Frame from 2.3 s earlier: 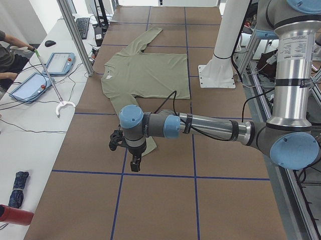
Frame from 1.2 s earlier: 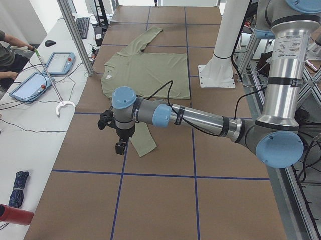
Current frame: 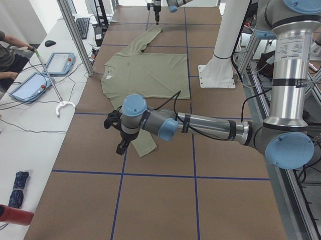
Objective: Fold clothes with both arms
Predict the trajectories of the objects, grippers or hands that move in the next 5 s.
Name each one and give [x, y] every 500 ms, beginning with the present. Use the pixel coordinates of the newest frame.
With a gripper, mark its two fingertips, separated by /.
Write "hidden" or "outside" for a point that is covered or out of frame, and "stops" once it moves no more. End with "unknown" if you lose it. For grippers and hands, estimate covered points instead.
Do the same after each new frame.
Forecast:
robot's right gripper: [158, 25]/[157, 21] [158, 28]/[157, 24] [159, 30]/[158, 26] [159, 30]/[158, 28] [157, 29]/[157, 29] [150, 27]/[150, 27] [137, 32]/[137, 32] [130, 45]/[130, 45] [129, 60]/[129, 60] [134, 70]/[134, 70] [137, 76]/[137, 75]

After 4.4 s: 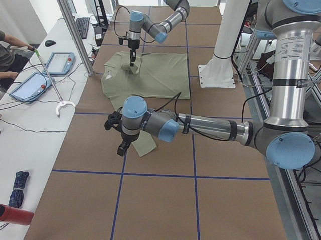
robot's left gripper: [123, 153]/[132, 139] [123, 154]/[133, 139] [122, 153]/[132, 139] [122, 153]/[131, 139] [127, 148]/[133, 133] [140, 144]/[142, 129] [148, 146]/[147, 133] [149, 153]/[147, 140] [149, 157]/[147, 144] stops
robot's right gripper: [133, 68]/[133, 68] [137, 75]/[137, 75] [137, 77]/[136, 76] [138, 80]/[137, 77] [138, 72]/[139, 67] [139, 52]/[141, 48] [145, 37]/[145, 32] [147, 35]/[146, 29] stops

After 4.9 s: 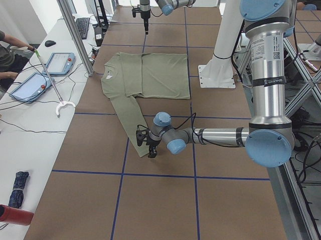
olive green long-sleeve shirt: [142, 84] [142, 84] [142, 84] [142, 84] [142, 83] [142, 82] [142, 80] [144, 75] stops
robot's left gripper: [149, 157]/[147, 145] [150, 156]/[148, 145] [149, 154]/[148, 148] [149, 151]/[149, 150] [147, 140]/[147, 140] [138, 114]/[138, 114] [128, 80]/[128, 80] [136, 46]/[136, 46] [145, 46]/[145, 46] [146, 48]/[146, 48] [153, 50]/[151, 45]
robot's right gripper: [147, 35]/[147, 29] [147, 35]/[147, 29] [147, 34]/[147, 29] [146, 33]/[146, 28] [147, 31]/[147, 26] [151, 27]/[151, 22] [154, 24]/[154, 19] stops

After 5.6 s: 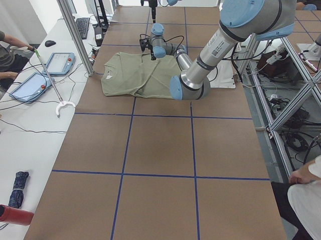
robot's left gripper: [152, 60]/[150, 50] [156, 69]/[156, 59] [162, 78]/[163, 67] [163, 79]/[164, 68] [163, 78]/[164, 67] [163, 78]/[164, 67] [163, 78]/[164, 67] [163, 78]/[164, 67] [163, 83]/[164, 72] [173, 95]/[172, 86] [187, 99]/[185, 90]
robot's right gripper: [155, 24]/[155, 19] [161, 33]/[162, 29] [172, 47]/[173, 42] [181, 55]/[181, 50] [183, 58]/[183, 52] [184, 58]/[184, 52] [184, 58]/[184, 53] [184, 57]/[184, 56] [184, 55]/[184, 55] stops

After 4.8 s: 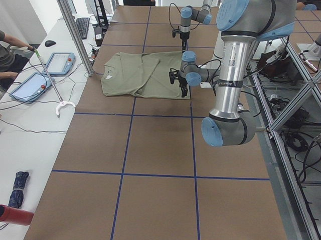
olive green long-sleeve shirt: [146, 75] [146, 75] [146, 75] [146, 75] [146, 75] [146, 75] [152, 73] [158, 70] [155, 71] [152, 71] [149, 72]
robot's left gripper: [182, 97]/[180, 88] [189, 100]/[186, 91] [188, 100]/[186, 92] [187, 101]/[185, 93] [187, 100]/[186, 96] [187, 97]/[187, 96] [189, 88]/[188, 88] [199, 78]/[199, 78] [203, 74]/[203, 74] [183, 69]/[183, 69] [157, 72]/[157, 72]
robot's right gripper: [184, 54]/[184, 54] [183, 54]/[183, 53] [183, 53]/[183, 53] [183, 53]/[183, 53] [183, 53]/[183, 53] [183, 53]/[183, 53] [184, 48]/[184, 48] [193, 40]/[193, 39] [193, 37]/[193, 37] [175, 35]/[175, 35] [155, 36]/[155, 36]

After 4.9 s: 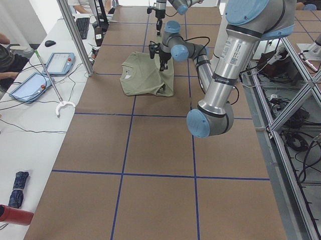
olive green long-sleeve shirt: [149, 72] [147, 73] stops
robot's left gripper: [160, 71]/[160, 71] [141, 78]/[141, 77] [133, 85]/[133, 84] [128, 92]/[128, 91] [127, 89]/[127, 89] [127, 86]/[127, 86] [125, 89]/[124, 81] [124, 89]/[123, 79] stops
robot's right gripper: [158, 36]/[158, 36] [142, 40]/[142, 40] [135, 46]/[135, 46] [134, 46]/[134, 46] [132, 46]/[132, 46] [132, 47]/[133, 46] [132, 47]/[134, 44] [147, 47]/[150, 43] [157, 53]/[159, 48] [160, 55]/[161, 50] [162, 53]/[162, 53]

